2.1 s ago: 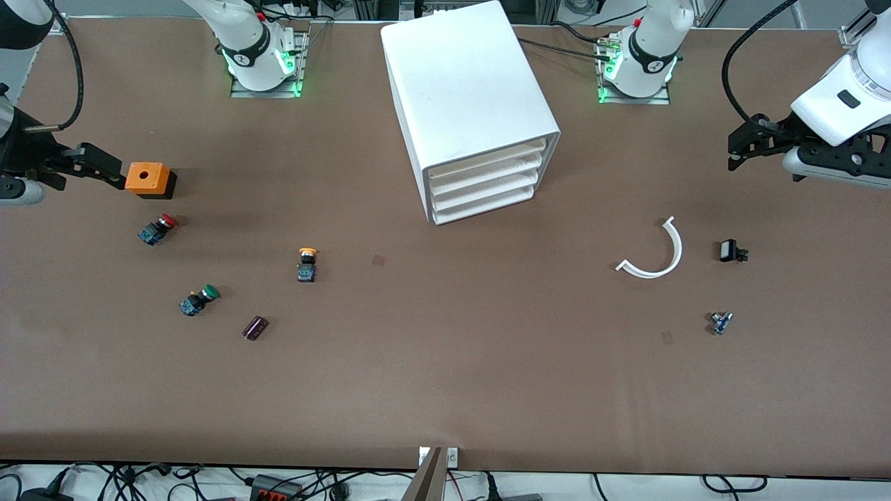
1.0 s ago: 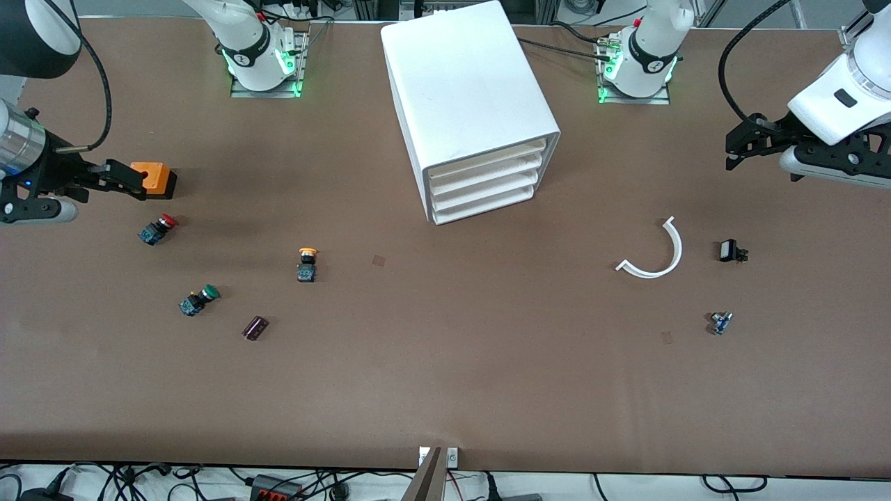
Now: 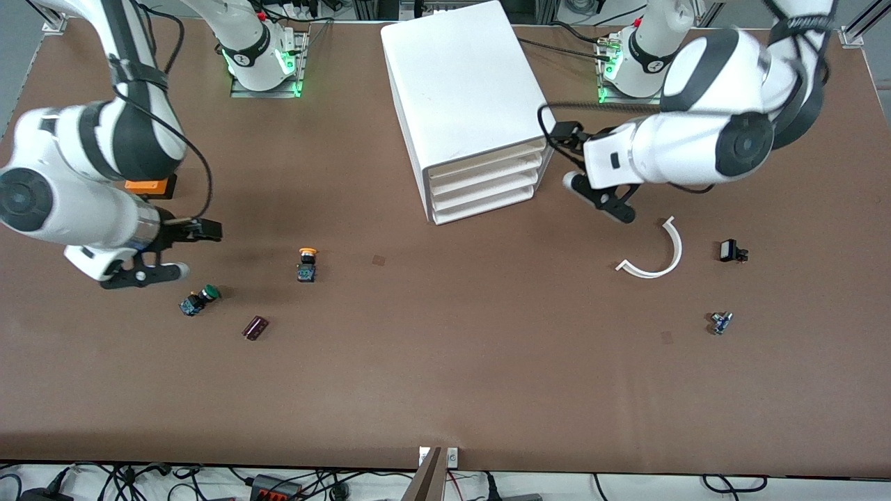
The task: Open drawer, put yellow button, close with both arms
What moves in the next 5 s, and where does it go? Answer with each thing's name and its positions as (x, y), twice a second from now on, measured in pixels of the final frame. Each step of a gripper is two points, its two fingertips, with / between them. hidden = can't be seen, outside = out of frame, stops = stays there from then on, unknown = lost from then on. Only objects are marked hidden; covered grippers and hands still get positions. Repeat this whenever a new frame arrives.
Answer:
white drawer: (479, 134) (479, 134) (479, 134) (479, 134) (479, 134) (480, 135) (483, 143) (489, 160) (494, 177) (498, 188) (498, 188)
robot's left gripper: (553, 142)/(590, 167) (515, 163)/(532, 188) (508, 162)/(516, 179) (503, 155)/(511, 172) (502, 153)/(506, 162) (503, 155)/(504, 160) (507, 172)/(508, 177) (526, 203)/(528, 209) (540, 211)/(546, 227) (586, 208)/(606, 236) (635, 205)/(668, 228)
robot's right gripper: (171, 240)/(216, 234) (229, 262)/(269, 255) (266, 268)/(304, 266) (285, 268)/(321, 267) (289, 265)/(324, 264) (299, 263)/(315, 263) (288, 266)/(305, 266) (275, 272)/(294, 271) (294, 274)/(316, 270) (369, 243)/(391, 235) (448, 209)/(469, 199)

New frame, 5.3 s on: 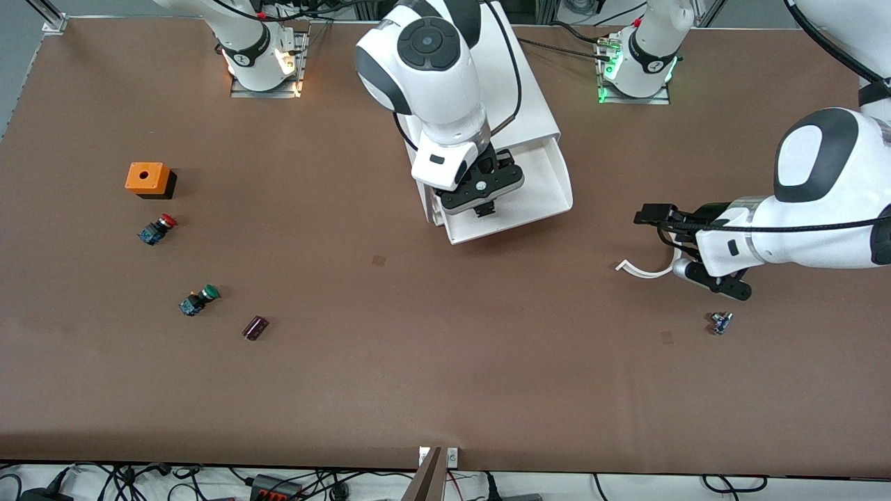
yellow push button: (483, 199) (490, 196) (491, 198) (490, 198) (489, 199) (489, 199) (489, 199) (489, 199) (489, 199) (483, 185) (476, 170)
white drawer: (498, 188) (498, 188) (498, 188) (498, 188) (498, 188) (498, 188) (498, 188) (498, 188) (498, 188) (494, 173) (487, 157)
robot's left gripper: (636, 217)/(674, 234) (637, 225)/(681, 236) (635, 236)/(679, 240) (634, 238)/(679, 241) (634, 238)/(679, 241) (618, 246)/(661, 250) (602, 269)/(645, 267) (538, 267)/(578, 257) (501, 247)/(539, 237) (492, 225)/(531, 216) (484, 209)/(523, 200)
robot's right gripper: (472, 201)/(492, 193) (480, 196)/(499, 189) (480, 198)/(499, 192) (476, 200)/(499, 192) (466, 203)/(508, 189) (397, 236)/(447, 229) (257, 278)/(308, 278) (154, 287)/(205, 288) (78, 261)/(133, 266) (45, 220)/(104, 221) (49, 191)/(108, 191)

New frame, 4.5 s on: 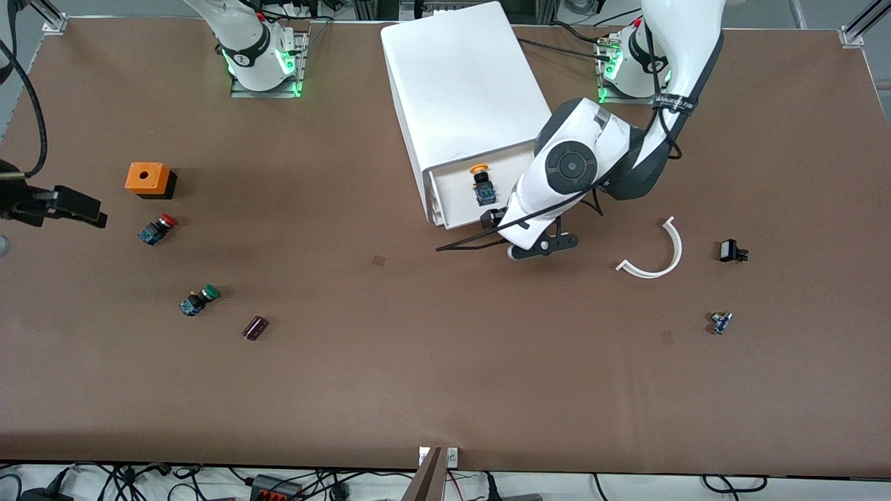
white drawer: (494, 174) (488, 158) (483, 147) (480, 137) stops
robot's left gripper: (493, 225)/(531, 217) (485, 210)/(523, 201) (475, 195)/(513, 186) (472, 187)/(511, 178) (470, 179)/(508, 172) (477, 184)/(517, 177) (578, 211)/(624, 199) (636, 212)/(690, 202) (699, 208)/(757, 206) (729, 200)/(784, 210) (735, 176)/(793, 187)
robot's right gripper: (45, 222)/(104, 223) (49, 191)/(107, 192) (64, 183)/(120, 183) (69, 174)/(124, 174) (71, 172)/(127, 172) stops

